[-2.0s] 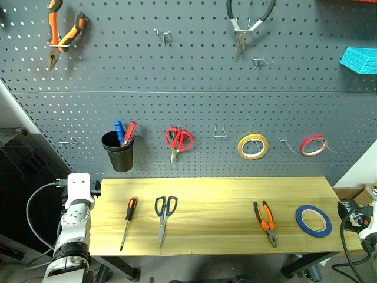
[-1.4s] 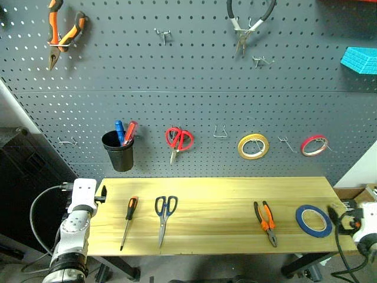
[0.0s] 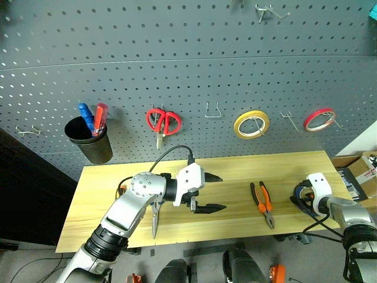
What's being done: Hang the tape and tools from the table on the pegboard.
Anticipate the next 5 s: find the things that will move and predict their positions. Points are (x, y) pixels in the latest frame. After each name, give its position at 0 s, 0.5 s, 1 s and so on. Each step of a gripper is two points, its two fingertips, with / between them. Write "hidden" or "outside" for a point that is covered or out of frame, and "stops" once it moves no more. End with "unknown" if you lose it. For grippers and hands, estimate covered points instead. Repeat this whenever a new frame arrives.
blue tape roll: (311, 198) (319, 198) (335, 182) (299, 131) (288, 130) (287, 132) (284, 131) (284, 130) (285, 130) (284, 130) (282, 132)
orange and black pliers: (264, 204) (265, 205) (264, 204) (264, 204) (265, 205) (264, 204) (263, 204) (263, 204) (263, 204) (264, 203) (251, 169)
left gripper: (223, 180)/(227, 207) (231, 182)/(233, 212) (236, 166)/(241, 196) (228, 145)/(238, 172) (216, 147)/(225, 172) (211, 156)/(216, 182) (210, 154)/(216, 180) (210, 153)/(216, 179) (210, 153)/(216, 179) (210, 153)/(216, 179) (188, 150)/(199, 170)
right gripper: (290, 198)/(306, 188) (305, 200)/(311, 197) (311, 188)/(318, 185) (277, 143)/(285, 139) (262, 173)/(283, 163) (252, 190)/(272, 186) (254, 196)/(274, 193) (254, 200)/(273, 197) (253, 201)/(270, 198) (258, 202)/(269, 199) (244, 169)/(259, 165)

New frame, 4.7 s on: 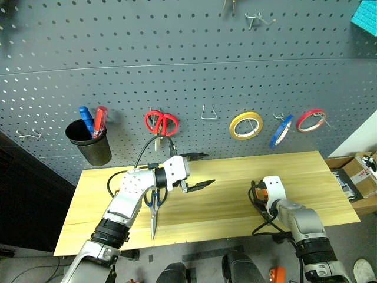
blue tape roll: (281, 131) (282, 132) (284, 133) (286, 133) (286, 133) (286, 133) (286, 133) (286, 133) (286, 133) (288, 134) (290, 135)
orange and black pliers: (263, 203) (243, 147) (224, 95) (213, 83) (212, 100) (210, 108) (210, 107) (211, 107) (211, 107) (212, 107) (214, 107)
blue-handled scissors: (154, 209) (155, 208) (156, 208) (157, 208) (157, 208) (157, 208) (157, 208) (157, 208) (154, 205) (152, 198) (154, 191)
left gripper: (209, 155)/(216, 180) (174, 147)/(188, 163) (154, 143)/(172, 155) (179, 149)/(193, 167) (180, 147)/(195, 164) (168, 164)/(184, 178) (151, 190)/(169, 200) (148, 200)/(164, 207) (146, 207)/(157, 211) (146, 198)/(150, 200) (147, 183)/(150, 185)
right gripper: (258, 202)/(268, 199) (235, 148)/(252, 142) (212, 98)/(236, 89) (202, 85)/(225, 76) (205, 108)/(228, 99) (210, 149)/(232, 137) (210, 189)/(226, 171) (208, 200)/(223, 179) (207, 209)/(220, 184) (208, 209)/(221, 183) (209, 207)/(221, 179)

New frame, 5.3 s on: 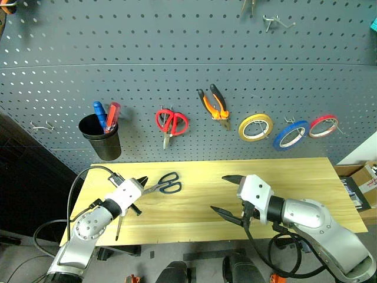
blue tape roll: (290, 136) (289, 135) (287, 134) (286, 134) (284, 134) (281, 133) (280, 134) (283, 135) (287, 136) stops
orange and black pliers: (215, 107) (214, 107) (212, 107) (211, 107) (209, 107) (206, 108) (206, 108) (209, 108) (212, 109) stops
blue-handled scissors: (154, 188) (154, 188) (153, 189) (153, 189) (152, 190) (154, 193) (155, 192) (152, 183) (149, 172) (158, 147) (167, 137)
left gripper: (146, 176)/(148, 178) (145, 179)/(151, 185) (144, 182)/(153, 193) (145, 186)/(156, 200) (144, 191)/(154, 200) (145, 197)/(149, 201) (146, 197)/(149, 200) (145, 191)/(148, 193) (141, 180)/(145, 183) (148, 154)/(153, 156) (157, 147)/(161, 149)
right gripper: (210, 206)/(221, 177) (208, 207)/(219, 180) (206, 209)/(217, 182) (203, 209)/(216, 182) (204, 211)/(216, 183) (206, 212)/(218, 184) (206, 209)/(218, 181) (202, 206)/(214, 176) (199, 193)/(213, 163) (199, 183)/(212, 152) (196, 175)/(210, 143)

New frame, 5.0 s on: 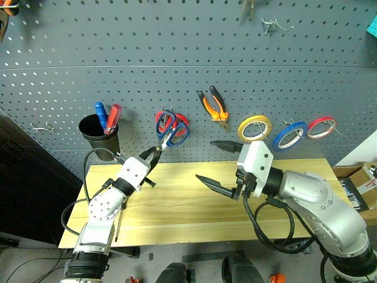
blue tape roll: (289, 137) (289, 137) (292, 138) (288, 137) (286, 136) (284, 136) (294, 140) (296, 143) hidden hidden hidden
orange and black pliers: (215, 109) (215, 109) (218, 109) (214, 109) (213, 109) (210, 110) (221, 111) (224, 114) (223, 117) (220, 120) (222, 123)
blue-handled scissors: (167, 137) (168, 141) (172, 138) (169, 138) (169, 137) (167, 136) (176, 136) (181, 137) (181, 139) (179, 141) (182, 144)
black and orange screwdriver: (121, 211) hidden (124, 209) (117, 212) (115, 212) (115, 222) (122, 175) (106, 88) (116, 100) (120, 130) (126, 135)
left gripper: (157, 147)/(161, 149) (158, 147)/(169, 156) (115, 186)/(136, 190) (112, 196)/(134, 198) (121, 199)/(131, 202) (117, 209)/(125, 211) (121, 162)/(129, 160) (97, 74)/(111, 75) (108, 88)/(120, 88) (95, 87)/(129, 89) (115, 127)/(147, 130)
right gripper: (196, 175)/(210, 143) (194, 172)/(210, 140) (193, 186)/(210, 162) (189, 185)/(205, 162) (187, 183)/(202, 159) (187, 195)/(199, 165) (196, 194)/(204, 161) (211, 170)/(221, 137) (220, 156)/(234, 123) (224, 154)/(237, 123) (236, 167)/(254, 148)

